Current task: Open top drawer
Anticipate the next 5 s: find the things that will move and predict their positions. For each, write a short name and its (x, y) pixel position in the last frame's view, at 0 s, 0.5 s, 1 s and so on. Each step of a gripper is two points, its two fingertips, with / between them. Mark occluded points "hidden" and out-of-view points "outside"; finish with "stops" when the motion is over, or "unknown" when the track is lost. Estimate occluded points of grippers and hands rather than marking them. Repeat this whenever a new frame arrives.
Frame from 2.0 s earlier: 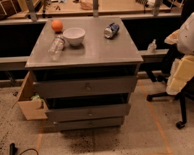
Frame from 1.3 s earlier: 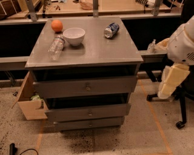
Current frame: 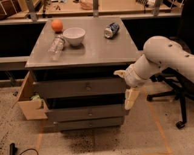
gray wooden drawer: (86, 82) (86, 82) (86, 82) (86, 82) (86, 82) (86, 83) (86, 86) (86, 88) (86, 90) stops
robot gripper with yellow fingers: (114, 73)/(127, 109) (110, 73)/(122, 106) (108, 72)/(119, 104) (107, 71)/(117, 101) (108, 73)/(114, 96) (109, 77)/(112, 92) (110, 82)/(112, 88) (113, 86)/(115, 91) (114, 88)/(117, 92) (115, 88)/(121, 98) (114, 81)/(127, 106)

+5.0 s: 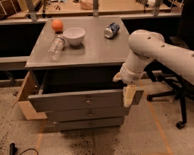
gray wooden drawer: (86, 91) (86, 91) (86, 91) (86, 91) (86, 91) (86, 91) (86, 91) (86, 91) (86, 91) (86, 94) (86, 98)
robot gripper with yellow fingers: (114, 81)/(127, 106) (112, 85)/(119, 97) (112, 84)/(115, 88) (111, 83)/(113, 85) (110, 85)/(111, 87) (109, 86)/(110, 88) (107, 87)/(108, 89) (106, 89)/(107, 90) (105, 89)/(107, 91) (110, 95)/(111, 96) (116, 101)/(118, 104)

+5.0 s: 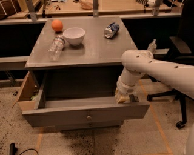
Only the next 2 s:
gray wooden drawer: (86, 98) (86, 102) (86, 106) stops
robot gripper with yellow fingers: (116, 101)/(118, 104) (118, 109)/(120, 111) (119, 116)/(122, 118) (121, 108)/(123, 110) (127, 91)/(129, 93)

